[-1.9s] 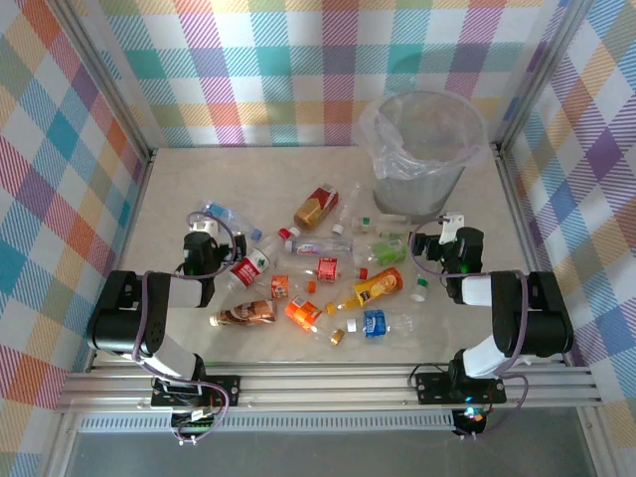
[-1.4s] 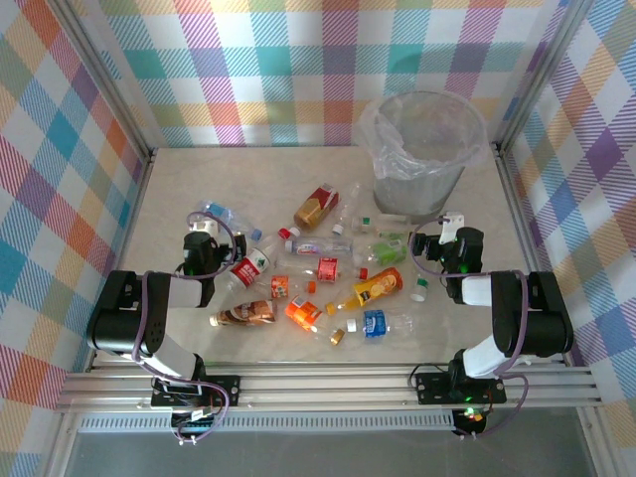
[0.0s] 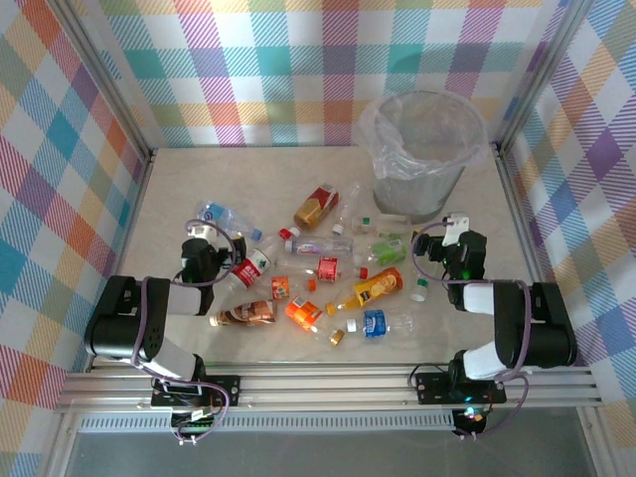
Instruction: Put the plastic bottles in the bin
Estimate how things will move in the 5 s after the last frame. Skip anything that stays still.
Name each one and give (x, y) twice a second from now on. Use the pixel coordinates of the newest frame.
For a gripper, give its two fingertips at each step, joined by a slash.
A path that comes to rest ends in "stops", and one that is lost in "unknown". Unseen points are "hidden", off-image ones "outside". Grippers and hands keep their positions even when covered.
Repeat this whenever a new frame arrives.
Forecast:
clear bottle with green and white label: (421, 276) (421, 276) (421, 276) (421, 276) (421, 276) (421, 276) (422, 276) (424, 274) (434, 263) (432, 252) (429, 194)
robot's left gripper: (204, 239)/(237, 238) (192, 229)/(227, 224) (213, 205)/(248, 200) (274, 198)/(300, 202) (309, 209)/(329, 224) (304, 213)/(325, 232) (307, 217)/(327, 238) (306, 218)/(327, 239) (303, 222)/(326, 243) stops
robot's right gripper: (420, 230)/(452, 228) (430, 225)/(464, 228) (440, 222)/(472, 236) (435, 238)/(463, 254) (424, 255)/(450, 268) (418, 256)/(445, 267) (415, 258)/(440, 268) (417, 256)/(438, 264) (428, 245)/(446, 253) (426, 237)/(445, 243) (422, 174)/(443, 176)

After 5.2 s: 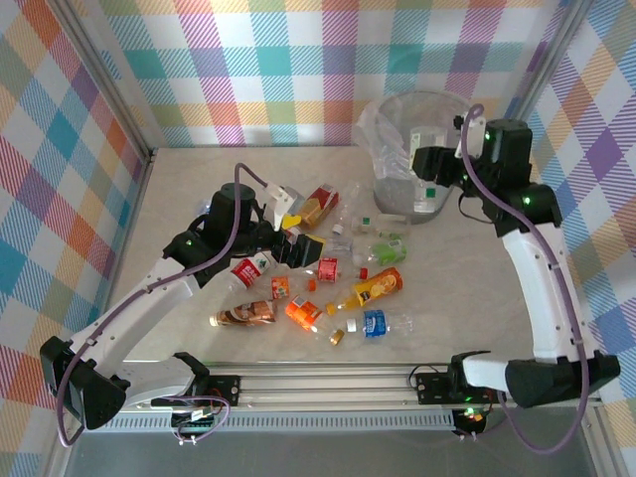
clear bottle with green and white label: (427, 170) (425, 136) (431, 118) (426, 131) (422, 145) (417, 161) hidden hidden hidden hidden hidden
robot's right gripper: (417, 155)/(439, 156) (413, 120)/(435, 121) (422, 102)/(444, 103) (415, 122)/(434, 124) (410, 134)/(429, 136) (406, 148)/(426, 150) (403, 149)/(429, 153) (413, 122)/(440, 125) (389, 156)/(418, 154) (365, 239)/(389, 233) (380, 252)/(408, 257)

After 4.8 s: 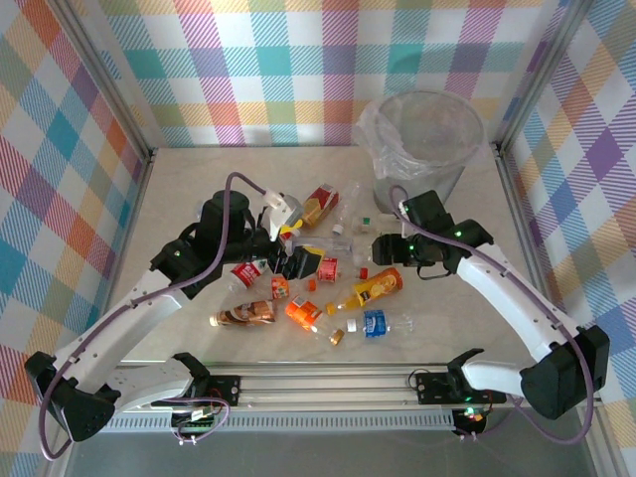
robot's right gripper: (378, 253)/(404, 253) (382, 243)/(409, 254) (381, 241)/(406, 258) (379, 238)/(401, 258) (380, 240)/(398, 259) (380, 238)/(395, 256) (382, 239)/(397, 256) (384, 232)/(398, 249) (381, 231)/(398, 248) (373, 234)/(391, 249) (373, 237)/(389, 251)

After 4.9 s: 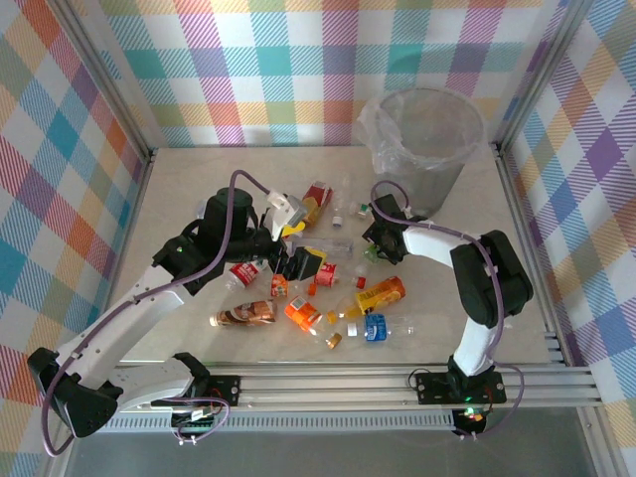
bottle with lime green label: (378, 249) (378, 247) (377, 238) (373, 215) (381, 158) (415, 121) (428, 126) (433, 139) hidden hidden hidden
robot's left gripper: (305, 228)/(325, 257) (305, 227)/(325, 256) (305, 227)/(325, 256) (306, 225)/(326, 254) (306, 218)/(327, 246) (299, 214)/(322, 242) stops
robot's right gripper: (373, 237)/(389, 251) (375, 235)/(389, 247) (371, 224)/(387, 233) (359, 205)/(377, 207) (366, 143)/(388, 139) (408, 99)/(429, 97) (419, 107)/(439, 106) (422, 128)/(440, 129) (418, 140)/(440, 143) (420, 133)/(444, 137) (416, 123)/(443, 124)

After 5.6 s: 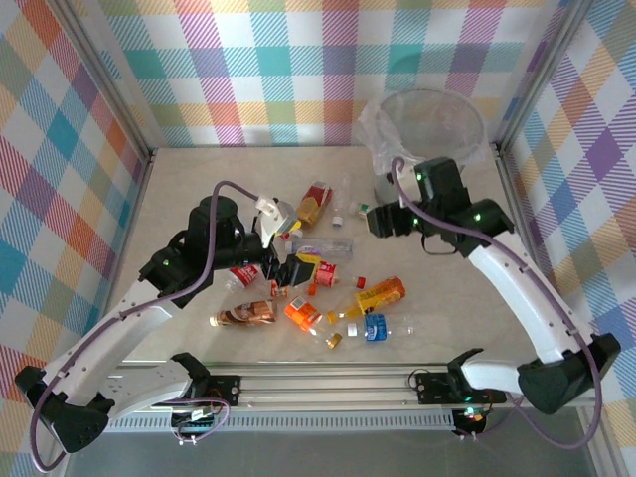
blue-label bottle with white cap: (382, 328) (382, 328) (382, 328) (384, 326) (387, 322) (397, 312) (412, 291) (422, 239) (424, 189) (423, 139) (422, 137)
robot's left gripper: (301, 226)/(319, 260) (303, 228)/(320, 262) (303, 225)/(321, 258) (303, 225)/(321, 258) (303, 225)/(321, 258) (302, 224)/(321, 257) (302, 224)/(321, 257) (302, 224)/(321, 257) (302, 221)/(322, 253) (294, 215)/(318, 245) (295, 215)/(318, 245)
robot's right gripper: (372, 217)/(396, 209) (391, 279)/(418, 281) (390, 315)/(425, 328) (380, 329)/(412, 348) (373, 315)/(400, 337) (381, 307)/(404, 325) (405, 290)/(423, 302) (416, 233)/(438, 240) (411, 149)/(437, 149) (419, 110)/(444, 108) (410, 125)/(432, 122)

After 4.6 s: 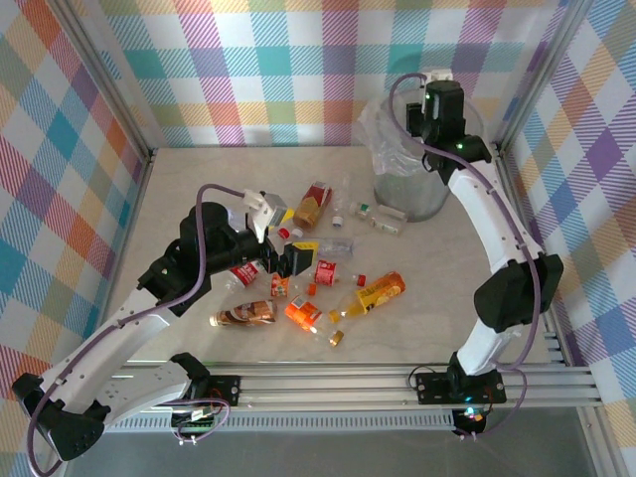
blue-label bottle with white cap: (422, 129) (422, 139) (421, 149) hidden hidden hidden hidden hidden hidden hidden hidden
robot's left gripper: (294, 215)/(318, 245) (295, 215)/(319, 245) (296, 216)/(320, 245) (297, 216)/(320, 245) (297, 217)/(321, 245) (297, 218)/(320, 246) (295, 223)/(316, 257) (268, 235)/(289, 273) (259, 249)/(279, 288) stops
robot's right gripper: (419, 107)/(444, 106) (409, 131)/(430, 128) (405, 149)/(426, 147) (401, 155)/(426, 152) (399, 150)/(426, 149) (403, 125)/(432, 126) (369, 188)/(395, 181) (331, 286)/(352, 272) (300, 320)/(319, 301) (293, 323)/(313, 301) (297, 326)/(314, 306)

